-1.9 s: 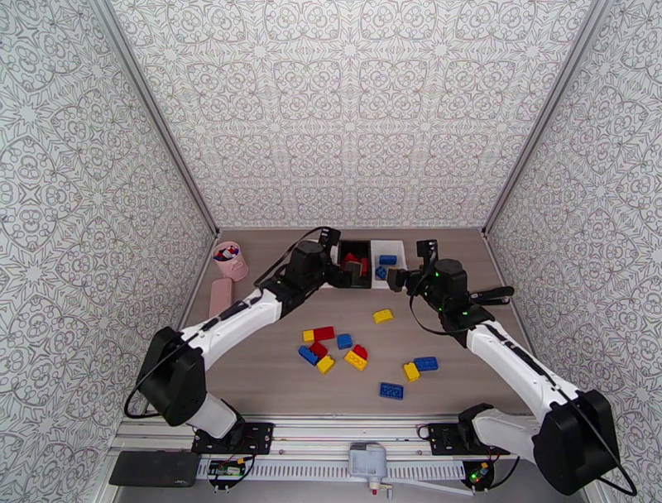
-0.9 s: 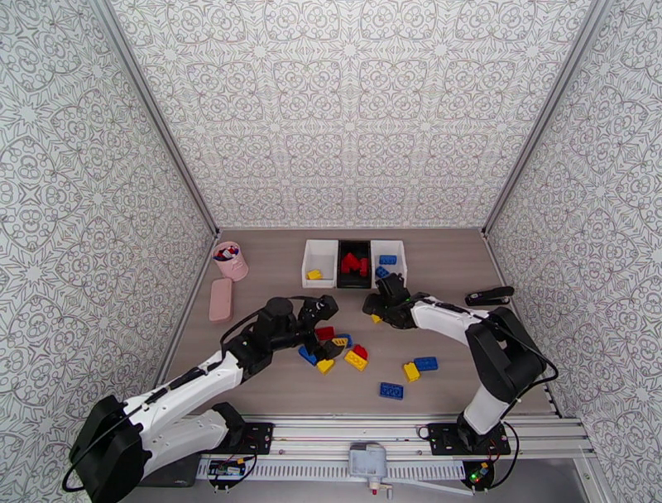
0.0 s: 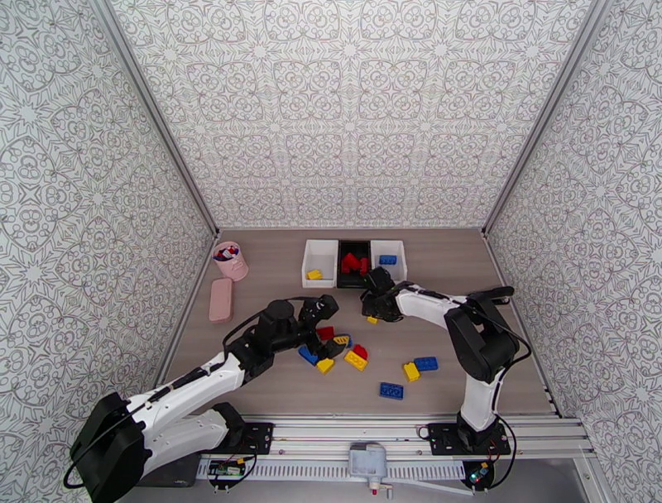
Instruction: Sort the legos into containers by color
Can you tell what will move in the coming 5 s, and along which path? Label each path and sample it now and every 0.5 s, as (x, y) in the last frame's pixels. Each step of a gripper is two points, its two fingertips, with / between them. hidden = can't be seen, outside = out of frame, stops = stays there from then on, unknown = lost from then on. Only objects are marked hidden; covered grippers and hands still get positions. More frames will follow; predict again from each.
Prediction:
long yellow brick: (374, 316) (376, 316) hidden hidden (324, 267) stops
left gripper: (348, 341)/(329, 312) (348, 342)/(330, 313) (338, 346)/(321, 318) (330, 342)/(304, 318) (327, 340)/(300, 318) (322, 337)/(295, 323) (316, 336)/(294, 331) (320, 336)/(298, 331) (321, 334)/(298, 329) (317, 335)/(298, 331) (315, 336)/(303, 334)
right gripper: (368, 313)/(381, 317) (369, 315)/(383, 316) (350, 300)/(362, 301) (322, 271)/(335, 270) (318, 267)/(334, 263) (328, 271)/(347, 256) (336, 278)/(355, 261) stops

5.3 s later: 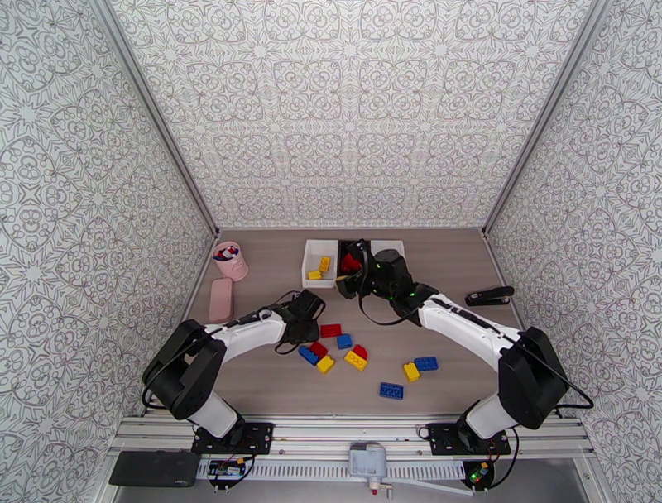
long red brick: (331, 330) (331, 330) (331, 330) (331, 330) (331, 330) (331, 330) (331, 330) (331, 330) (331, 331) (334, 319) (343, 290)
left gripper: (314, 336)/(302, 334) (313, 329)/(301, 327) (320, 275)/(307, 273) (325, 257)/(310, 256) (321, 264)/(296, 257) (311, 317)/(286, 300) (312, 348)/(291, 325) (313, 363)/(294, 335) (314, 364)/(296, 336) (317, 360)/(298, 332) (323, 351)/(302, 324)
right gripper: (337, 279)/(356, 262) (339, 278)/(358, 261) (340, 282)/(359, 264) (341, 282)/(359, 264) (342, 293)/(359, 272) (337, 307)/(350, 285) (330, 330)/(337, 307) (328, 338)/(332, 319) (329, 338)/(332, 323) (332, 325)/(336, 314) (340, 297)/(347, 285)

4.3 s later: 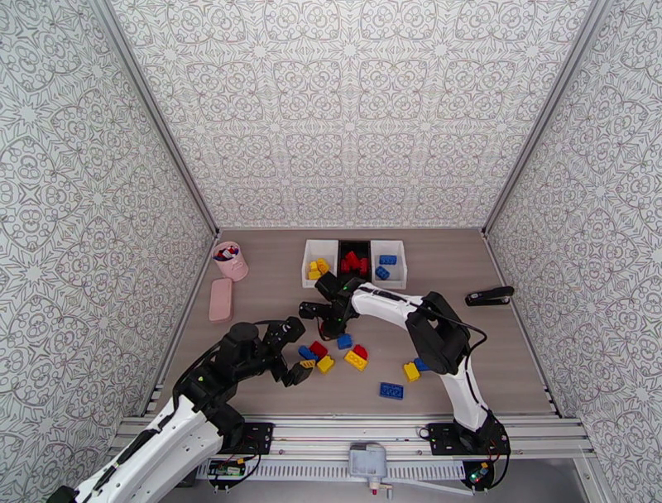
long red brick: (330, 331) (339, 301) (349, 272) (353, 259) stops
square blue brick: (344, 341) (344, 341) (344, 341) (344, 341) (344, 341) (344, 341) (344, 341) (344, 340) (344, 340) (346, 333) (362, 299)
left gripper: (314, 363)/(296, 335) (320, 354)/(300, 328) (327, 345)/(304, 320) (331, 341)/(310, 317) (334, 339)/(316, 319) (337, 337)/(323, 320) (340, 343)/(338, 324) (342, 345)/(347, 328) (342, 345)/(347, 331) (344, 338)/(348, 327) (361, 304)/(361, 293)
right gripper: (329, 336)/(332, 325) (337, 308)/(342, 297) (345, 279)/(353, 268) (351, 270)/(361, 257) (354, 274)/(367, 258) (357, 278)/(373, 259) (362, 281)/(379, 262) (366, 282)/(382, 264) (367, 281)/(384, 263) (370, 280)/(387, 262) (379, 278)/(399, 262)

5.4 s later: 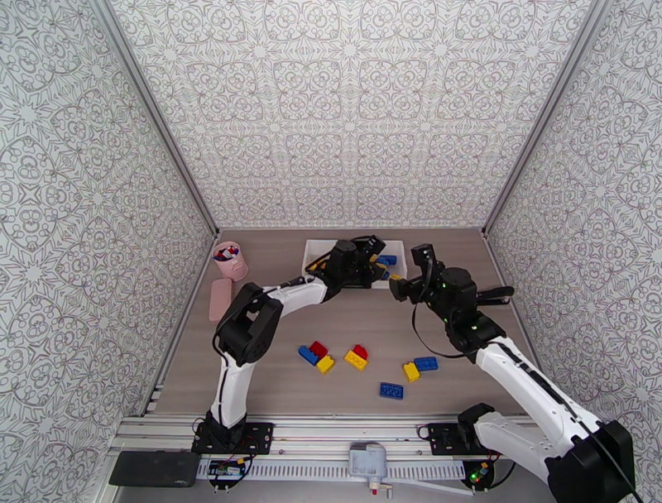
left gripper: (385, 275)/(381, 266) (391, 268)/(383, 258) (395, 263)/(383, 251) (389, 278)/(374, 260) (373, 332)/(359, 304) (373, 345)/(361, 313) (372, 358)/(364, 322) (368, 358)/(361, 321) (366, 362)/(361, 325) stops
right gripper: (390, 278)/(412, 265) (393, 280)/(416, 267) (397, 281)/(420, 268) (402, 281)/(427, 270) (413, 299)/(440, 289) (419, 318)/(446, 316) (425, 337)/(452, 343) (422, 345)/(456, 372) (414, 348)/(448, 380) (416, 350)/(441, 373) (419, 350)/(434, 362)

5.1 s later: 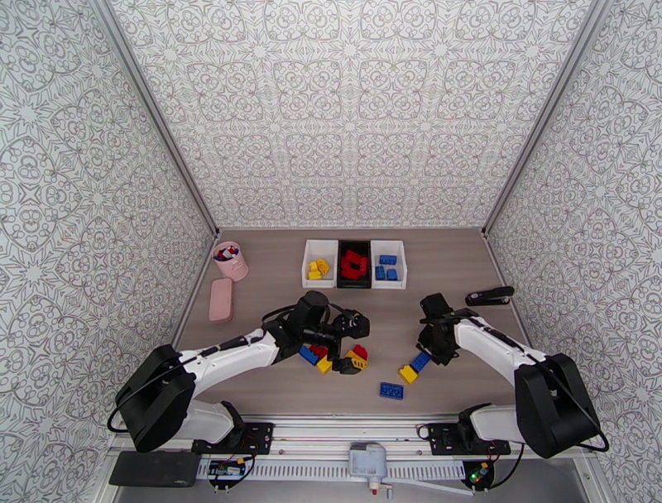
long blue brick: (421, 360) (414, 313) (394, 260) (393, 258) (392, 256) (388, 263) (386, 268) stops
left gripper: (365, 363)/(361, 327) (368, 350)/(358, 315) (367, 337)/(351, 307) (361, 333)/(341, 306) (355, 329)/(331, 304) (338, 328)/(312, 309) (329, 332)/(303, 313) (329, 351)/(311, 321) (326, 371)/(313, 337) stops
right gripper: (420, 350)/(432, 360) (411, 303)/(423, 312) (389, 253)/(401, 256) (387, 250)/(400, 253) (385, 248)/(399, 250) (384, 250)/(404, 249) (378, 270)/(399, 259) (365, 315)/(381, 294) (357, 345)/(371, 325) (357, 347)/(369, 333) (357, 350)/(367, 341)

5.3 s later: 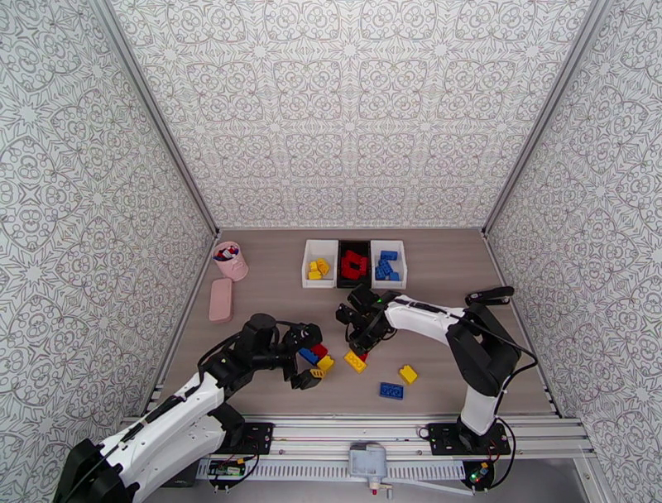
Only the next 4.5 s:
rounded red brick: (361, 353) (358, 321) (356, 289) (354, 265) stops
left gripper: (324, 374)/(313, 338) (328, 362)/(312, 330) (332, 350)/(311, 322) (334, 338)/(308, 314) (327, 332)/(298, 315) (319, 335)/(292, 326) (317, 355)/(292, 347) (316, 359)/(294, 352) (311, 359)/(297, 356) (307, 360)/(295, 358)
right gripper: (357, 352)/(366, 346) (354, 320)/(364, 315) (351, 288)/(362, 284) (348, 262)/(361, 257) (348, 270)/(366, 258) (355, 292)/(372, 270) (356, 303)/(373, 282) stops

